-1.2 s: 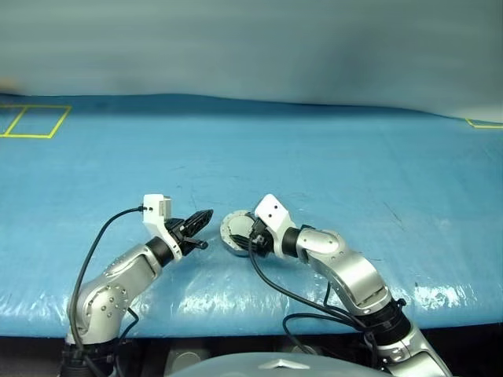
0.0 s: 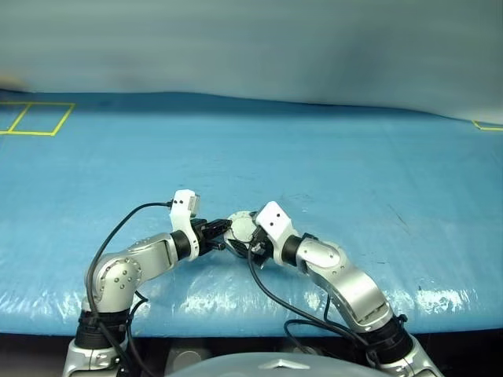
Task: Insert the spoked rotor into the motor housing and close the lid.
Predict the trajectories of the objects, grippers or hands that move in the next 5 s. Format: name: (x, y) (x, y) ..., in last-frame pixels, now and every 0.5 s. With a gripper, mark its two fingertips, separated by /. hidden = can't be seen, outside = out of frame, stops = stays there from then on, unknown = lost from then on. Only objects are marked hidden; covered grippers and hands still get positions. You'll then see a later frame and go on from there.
round silver motor housing: (244, 234) (248, 234) (248, 234) (244, 235) (241, 237) (232, 242) (235, 235) (236, 234) (236, 230) (238, 210) (244, 188)
left gripper: (232, 221)/(224, 232) (234, 221)/(226, 232) (234, 221)/(226, 232) (231, 222)/(224, 232) (229, 220)/(223, 230) (230, 216)/(223, 227) (227, 214)/(221, 225) (226, 215)/(220, 225) (224, 201)/(218, 213) (211, 178)/(209, 194) (213, 181)/(215, 203)
right gripper: (227, 240)/(251, 214) (255, 225)/(281, 222) (261, 229)/(266, 239) (251, 225)/(258, 240) (249, 230)/(254, 247) (234, 244)/(243, 261) (238, 232)/(245, 251) (240, 232)/(246, 249) (242, 229)/(247, 247) (245, 209)/(249, 229) (251, 188)/(254, 209)

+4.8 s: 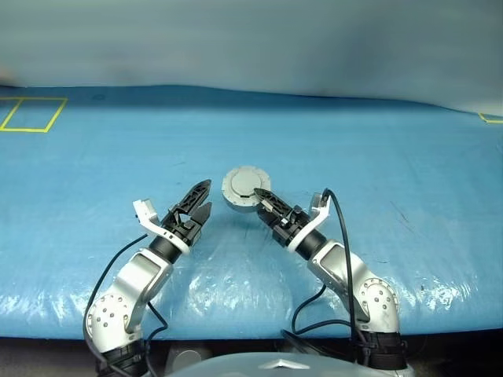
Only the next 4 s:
round silver motor housing: (246, 188) (240, 187) (229, 197) (219, 202) (205, 192) (197, 169) (197, 161) (192, 168) (193, 168)
left gripper: (211, 179)/(211, 202) (217, 184)/(222, 206) (224, 184)/(225, 207) (227, 185)/(225, 204) (213, 178)/(213, 193) (205, 155)/(204, 169) (207, 143)/(204, 160) (194, 185)/(192, 194) (180, 199)/(204, 211)
right gripper: (254, 188)/(255, 209) (248, 187)/(251, 209) (237, 198)/(241, 219) (235, 206)/(240, 224) (254, 213)/(265, 223) (261, 219)/(292, 209) (257, 224)/(288, 212) (252, 226)/(283, 214) (258, 219)/(288, 206)

